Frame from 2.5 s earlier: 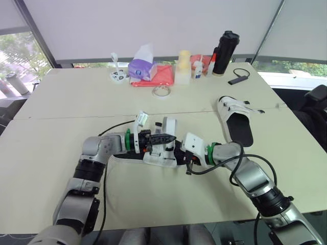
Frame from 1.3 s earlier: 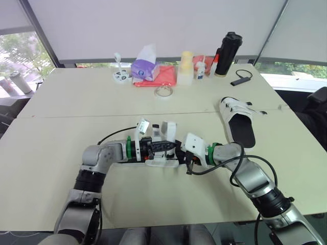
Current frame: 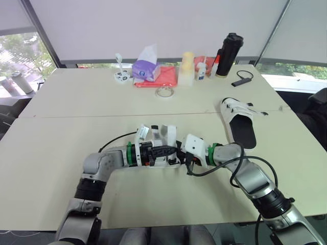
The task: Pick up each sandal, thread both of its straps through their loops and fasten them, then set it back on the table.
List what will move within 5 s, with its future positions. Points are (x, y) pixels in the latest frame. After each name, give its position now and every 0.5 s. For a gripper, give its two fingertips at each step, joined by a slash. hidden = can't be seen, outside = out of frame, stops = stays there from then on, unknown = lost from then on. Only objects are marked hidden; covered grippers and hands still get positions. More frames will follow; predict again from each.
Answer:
left gripper: (177, 149)/(178, 149) (180, 150)/(181, 150) (182, 151)/(183, 152) (183, 153)/(184, 154) (184, 153)/(185, 153) (181, 145)/(182, 144) (176, 140)/(177, 139) (170, 131)/(170, 130) (180, 142)/(181, 141) (178, 143)/(179, 143) (176, 145)/(177, 144)

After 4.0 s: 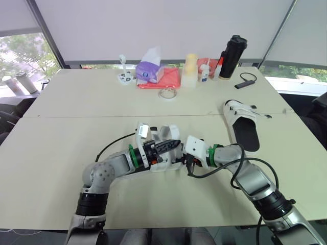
left gripper: (180, 142)/(181, 141) (178, 143)/(179, 143) (176, 145)/(177, 144) (175, 148)/(176, 148) (175, 149)/(176, 150) (176, 148)/(178, 149) (179, 152)/(180, 153) (180, 155)/(182, 156) (179, 158)/(180, 159) (174, 160)/(176, 168) (164, 157)/(168, 175)

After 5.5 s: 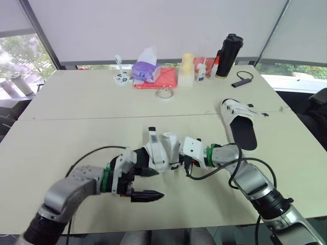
white sandal with black insole: (151, 157) (151, 155) (154, 151) (154, 151) (153, 152) (152, 153) stops
left gripper: (159, 173)/(165, 195) (171, 170)/(181, 189) (172, 163)/(185, 179) (171, 162)/(183, 177) (173, 169)/(174, 171) (166, 197)/(167, 199) (175, 182)/(176, 184) (174, 152)/(175, 153) (173, 133)/(179, 134) (166, 123)/(177, 129) (168, 125)/(176, 139)

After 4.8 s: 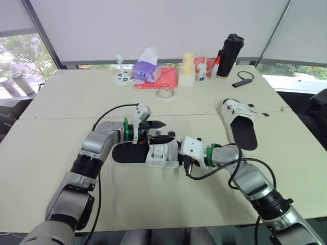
left gripper: (166, 125)/(175, 138) (171, 127)/(177, 141) (176, 135)/(177, 137) (175, 126)/(176, 128) (174, 121)/(175, 122) (172, 123)/(173, 125) (170, 128)/(172, 131) (168, 135)/(170, 138) (150, 127)/(156, 137) (133, 119)/(142, 135) (145, 126)/(150, 140)
right gripper: (170, 157)/(170, 159) (169, 157)/(169, 159) (169, 157)/(169, 159) (169, 157)/(169, 159) (169, 157)/(169, 159) (170, 157)/(170, 159) (170, 157)/(170, 159) (170, 157)/(170, 159) (170, 157)/(170, 159) (170, 157)/(170, 159) (178, 157)/(178, 159)

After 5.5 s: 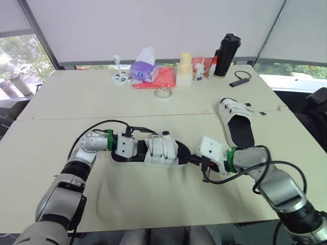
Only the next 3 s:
white sandal with black insole: (150, 153) (154, 154) (155, 150) (149, 127) (140, 120) stops
left gripper: (156, 133)/(158, 145) (163, 140)/(165, 147) (167, 140)/(169, 142) (156, 113)/(158, 115) (144, 105)/(148, 107) (141, 117)/(152, 122) (138, 129)/(157, 137)
right gripper: (185, 158)/(185, 159) (192, 158)/(191, 160) (196, 157)/(195, 159) (192, 154)/(192, 155) (190, 152)/(190, 153) (194, 149)/(194, 150) (198, 146)/(198, 148)

